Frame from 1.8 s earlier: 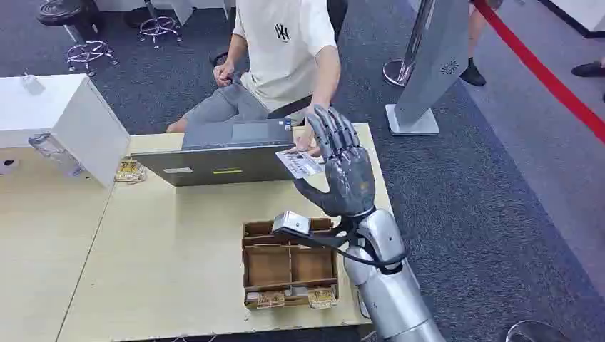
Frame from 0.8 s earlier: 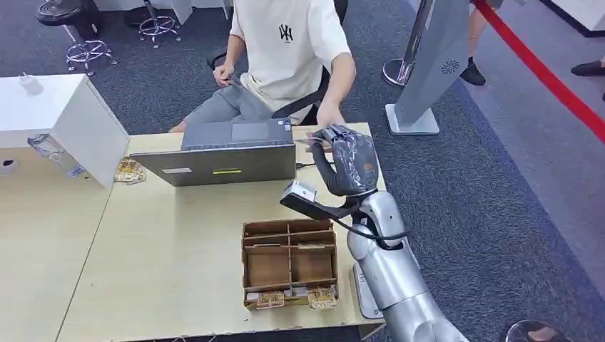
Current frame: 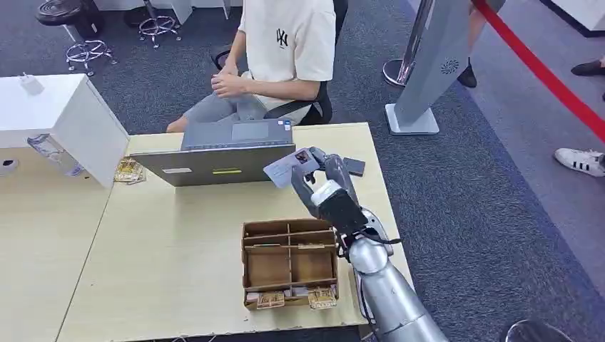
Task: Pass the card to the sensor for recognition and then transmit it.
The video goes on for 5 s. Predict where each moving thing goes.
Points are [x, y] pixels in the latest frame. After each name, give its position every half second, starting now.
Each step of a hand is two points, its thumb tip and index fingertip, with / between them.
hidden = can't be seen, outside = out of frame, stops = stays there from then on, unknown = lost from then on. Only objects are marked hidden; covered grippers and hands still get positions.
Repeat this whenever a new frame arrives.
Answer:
white ID card: [291, 167] [309, 189] [340, 199] [371, 209] [386, 223] [376, 245] [372, 249] [377, 252] [380, 257] stops
robot hand: [297, 169]/[312, 150] [315, 190]/[332, 171] [345, 200]/[359, 181] [374, 210]/[386, 191] [389, 225]/[397, 206] [379, 245]/[386, 226] [376, 249]/[382, 229] [381, 251]/[385, 230] [383, 255]/[386, 235] stops
human hand on the left: [222, 77]/[218, 81] [235, 87]/[234, 94] [234, 86]/[232, 92] [232, 85]/[229, 91] [232, 87]/[228, 93] [232, 91]/[229, 97] [233, 88]/[230, 94] [235, 87]/[232, 93] stops
human hand on the right: [216, 77]/[212, 85] [233, 85]/[231, 93] [233, 86]/[230, 94] [232, 87]/[228, 96] [233, 90]/[229, 99] [236, 94]/[233, 104] [236, 92]/[233, 100] [239, 91]/[237, 100] [240, 92]/[238, 101] [236, 92]/[234, 100] [236, 94]/[233, 101]

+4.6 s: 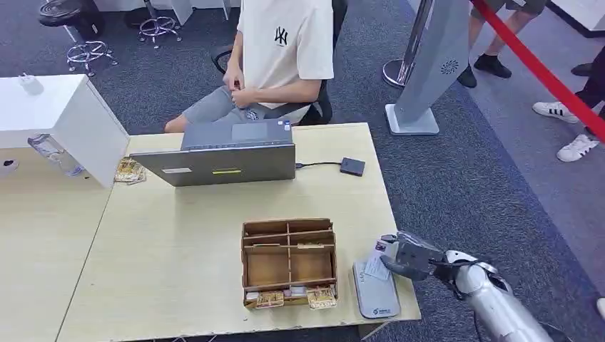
white ID card: [380, 260] [382, 260] [384, 260] [386, 260] [367, 232] [361, 193] [358, 154] [336, 136] [314, 119] [270, 104] [230, 91]
robot hand: [383, 258]/[384, 237] [384, 258]/[385, 237] [386, 259]/[386, 238] [388, 259]/[387, 238] [370, 231]/[373, 213] [364, 194]/[373, 178] [361, 158]/[374, 143] [339, 144]/[345, 128] [316, 129]/[317, 114] [317, 144]/[336, 104] [318, 171]/[356, 108]
human hand on the right: [235, 92]/[233, 99] [236, 95]/[233, 102] [237, 99]/[233, 104] [237, 102]/[233, 107] [226, 97]/[220, 101] [242, 88]/[234, 89] [279, 85]/[273, 83] [289, 95]/[283, 97] [299, 106]/[293, 111] [268, 99]/[262, 105] [233, 90]/[228, 95]

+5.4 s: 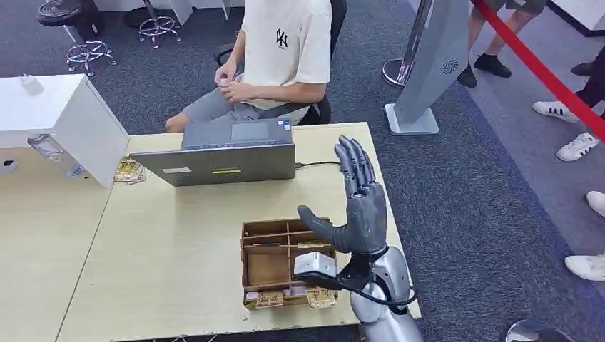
robot hand: [302, 209]/[337, 147] [292, 223]/[290, 202] [307, 231]/[309, 222] [305, 238]/[306, 222] [303, 245]/[303, 222] [298, 249]/[296, 221] [293, 246]/[289, 219] [291, 246]/[288, 218] [292, 252]/[289, 221] [296, 253]/[291, 223] [301, 254]/[294, 225]

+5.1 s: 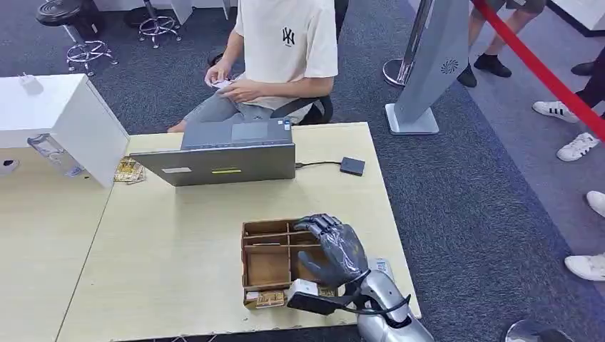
white ID card: [223, 84] [223, 83] [220, 83] [218, 86] [216, 89] [214, 92] [216, 79] [220, 89] [225, 93] [221, 89] [226, 83]
robot hand: [302, 254]/[295, 226] [315, 247]/[314, 218] [322, 240]/[321, 230] [322, 235]/[321, 225] [322, 230]/[320, 220] [321, 225]/[320, 215] [300, 260]/[301, 212] [293, 281]/[298, 208] [293, 291]/[295, 219] [302, 321]/[292, 245] [305, 316]/[294, 247]

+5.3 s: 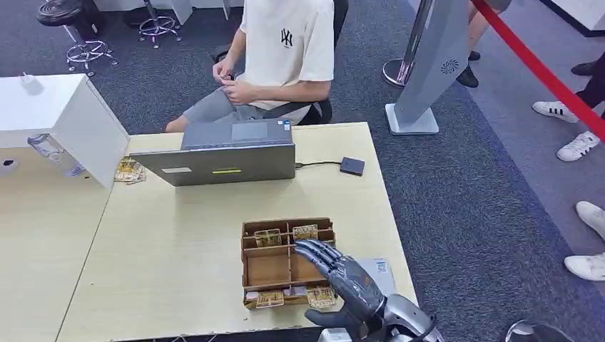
robot hand: [307, 314]/[296, 248] [311, 318]/[297, 251] [311, 317]/[297, 259] [310, 310]/[297, 271] [311, 315]/[297, 274] [311, 321]/[295, 278] [312, 318]/[297, 282] [315, 317]/[301, 283] [319, 315]/[306, 283] [322, 311]/[311, 282] [323, 308]/[312, 284]

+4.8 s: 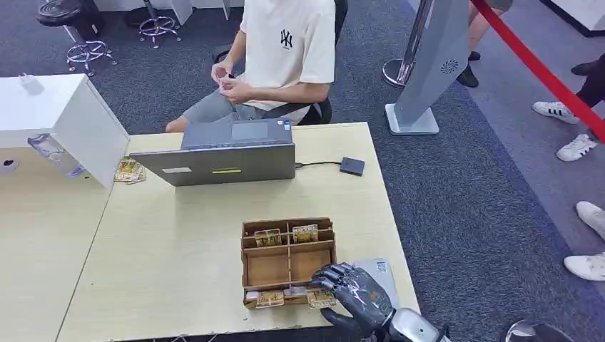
yellow hotel key card: [321, 299] [323, 295] [325, 292] [317, 272] [306, 249] [299, 219] [262, 148] [245, 121] hidden [219, 76] [219, 75]
brown cardboard organizer: [289, 264] [296, 265] [303, 266] stops
robot hand: [322, 311]/[310, 283] [324, 304]/[316, 284] [325, 297]/[322, 284] [317, 276]/[316, 266] [310, 253]/[309, 243] [287, 223]/[285, 214] [258, 153]/[257, 143] [246, 126]/[243, 113] [256, 138]/[255, 95] [273, 169]/[263, 101] [310, 190]/[268, 130]
human hand on the right: [225, 81]/[220, 91] [227, 79]/[222, 90] [228, 77]/[224, 89] [226, 74]/[222, 87] [229, 74]/[223, 87] [255, 72]/[252, 65] [271, 101]/[267, 94] [261, 109]/[253, 112] [251, 90]/[249, 96] [223, 71]/[221, 79] [222, 69]/[217, 77]

